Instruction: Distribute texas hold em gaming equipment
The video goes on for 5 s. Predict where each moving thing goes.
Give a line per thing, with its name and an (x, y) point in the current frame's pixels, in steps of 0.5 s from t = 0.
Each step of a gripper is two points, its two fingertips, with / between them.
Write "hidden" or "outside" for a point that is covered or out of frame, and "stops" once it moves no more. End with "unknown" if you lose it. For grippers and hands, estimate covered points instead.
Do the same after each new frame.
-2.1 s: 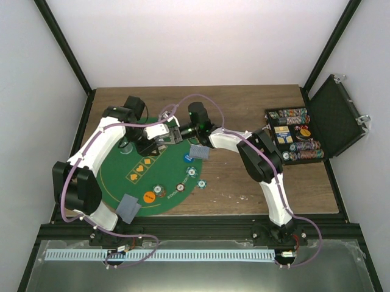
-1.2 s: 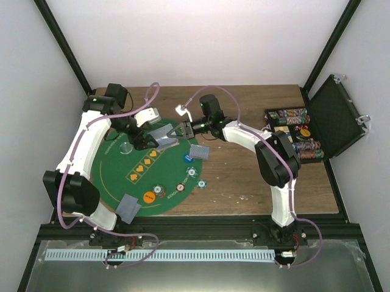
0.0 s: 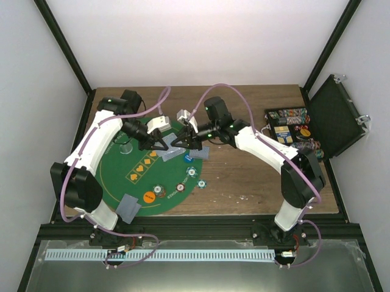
deck of blue-backed cards: (172, 151) (172, 151) (172, 150) (170, 148) (170, 145) (170, 144) (170, 141) stops
red diamonds playing card: (171, 145) (171, 145) (170, 143) (170, 140) (171, 139) (171, 138) stops
left gripper: (168, 148)/(165, 151) (168, 148)/(165, 151) (168, 146)/(168, 151) (169, 143)/(171, 151) (171, 142)/(173, 149) (170, 143)/(172, 151) (170, 142)/(172, 151) (170, 140)/(173, 148) (169, 140)/(171, 148) stops
right gripper: (171, 143)/(172, 145) (175, 136)/(174, 144) (174, 138)/(173, 143) (172, 139)/(172, 142) (171, 136)/(172, 141) (172, 134)/(172, 140) (173, 132)/(174, 138) stops

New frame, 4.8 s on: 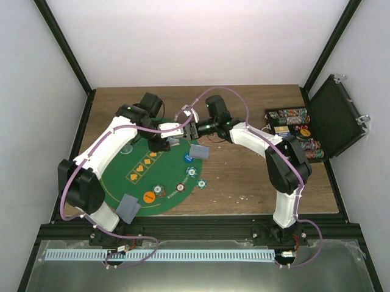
deck of blue-backed cards: (168, 141) (168, 141) (167, 141) (165, 140) (156, 138) (137, 136) (111, 135) (106, 134) stops
red diamonds playing card: (170, 136) (170, 136) (171, 136) (172, 135) (173, 131) (162, 135) (135, 158) hidden hidden hidden (127, 179)
red diamonds playing card: hidden hidden hidden hidden hidden (137, 134) (111, 133) (107, 133) stops
left gripper: (168, 141)/(169, 149) (167, 141)/(169, 149) (167, 141)/(169, 149) (164, 140)/(166, 149) (156, 139)/(157, 147) (138, 136)/(140, 145) (115, 134)/(116, 142) (110, 133)/(112, 141) stops
right gripper: (174, 133)/(174, 137) (174, 133)/(175, 137) (176, 134)/(176, 137) (177, 133)/(178, 136) (179, 128)/(179, 131) (168, 132)/(169, 135) (140, 155)/(140, 158) (129, 164)/(130, 167) (128, 172)/(130, 175) stops

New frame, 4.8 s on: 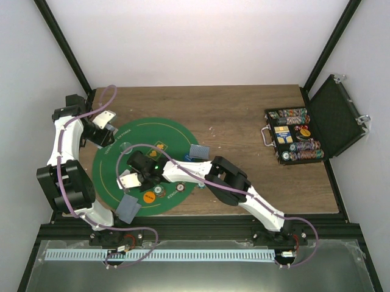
deck of blue-backed cards: (107, 134) (107, 134) (109, 134) (133, 138) (145, 144) stops
red diamonds playing card: (107, 133) (108, 132) (110, 133) (134, 136) (145, 142) stops
left gripper: (111, 133)/(113, 141) (111, 132)/(114, 140) (113, 132)/(116, 141) (134, 138)/(137, 146) (145, 145)/(148, 154) (145, 145)/(149, 154) (146, 144)/(149, 153) (146, 145)/(149, 154) (146, 145)/(149, 154) stops
right gripper: (130, 177)/(132, 180) (128, 168)/(130, 173) (141, 137)/(137, 149) (159, 120)/(156, 126) (153, 126)/(153, 133) (150, 130)/(150, 136) (148, 135)/(148, 142) (149, 134)/(148, 141) (149, 132)/(149, 139) (148, 132)/(148, 139) (145, 136)/(145, 142)

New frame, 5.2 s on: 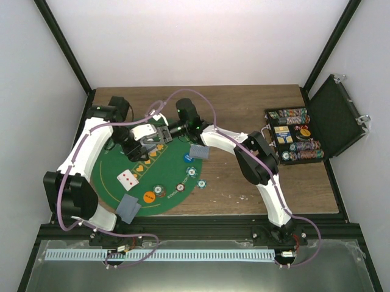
right gripper: (144, 137)/(144, 143) (145, 133)/(144, 139) (146, 133)/(146, 139) (148, 133)/(147, 138) (149, 133)/(149, 138) (151, 133)/(151, 137) (152, 131)/(151, 135) (152, 130)/(151, 134) (153, 128)/(153, 133) stops

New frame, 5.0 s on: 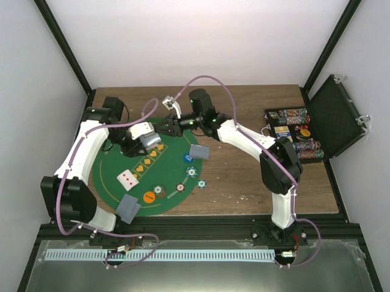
deck of blue-backed cards: (147, 142) (148, 143) (146, 143) (137, 140) (123, 138) (111, 135) stops
red diamonds playing card: (149, 139) (149, 139) (151, 137) (151, 137) (149, 140) (137, 152) (133, 167) (135, 170) stops
left gripper: (143, 144)/(146, 153) (143, 145)/(147, 153) (142, 144)/(146, 153) (133, 143)/(137, 151) (120, 140)/(124, 148) (109, 138)/(113, 146) stops
right gripper: (154, 127)/(154, 131) (154, 129)/(154, 133) (156, 128)/(156, 130) (155, 130)/(155, 133) (153, 135)/(154, 138) (141, 152)/(141, 154) (135, 168)/(136, 170) (137, 171)/(139, 174) (138, 172)/(140, 175) stops

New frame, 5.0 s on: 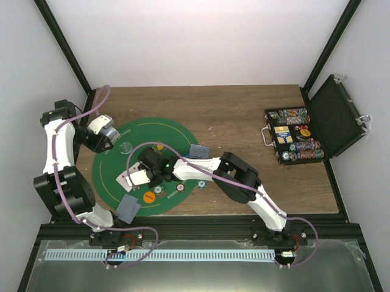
deck of blue-backed cards: (110, 135) (110, 134) (110, 133) (119, 134) (137, 139) (143, 141) stops
blue-backed playing card: (110, 133) (110, 132) (110, 130) (119, 131) (137, 136) (142, 138) (142, 138) stops
left gripper: (108, 138)/(112, 146) (108, 137)/(112, 145) (108, 136)/(113, 144) (117, 137)/(121, 146) (133, 142)/(137, 151) (137, 145)/(141, 153) (137, 144)/(141, 153) (137, 143)/(141, 151) (136, 144)/(141, 152) (136, 144)/(140, 153) (134, 145)/(138, 153)
right gripper: (138, 172)/(141, 177) (136, 170)/(140, 176) (134, 162)/(136, 170) (145, 138)/(143, 146) (157, 116)/(154, 123) (146, 127)/(147, 133) (142, 130)/(141, 135) (143, 130)/(143, 133) (146, 131)/(146, 133) (148, 129)/(148, 132) (148, 128)/(148, 131)

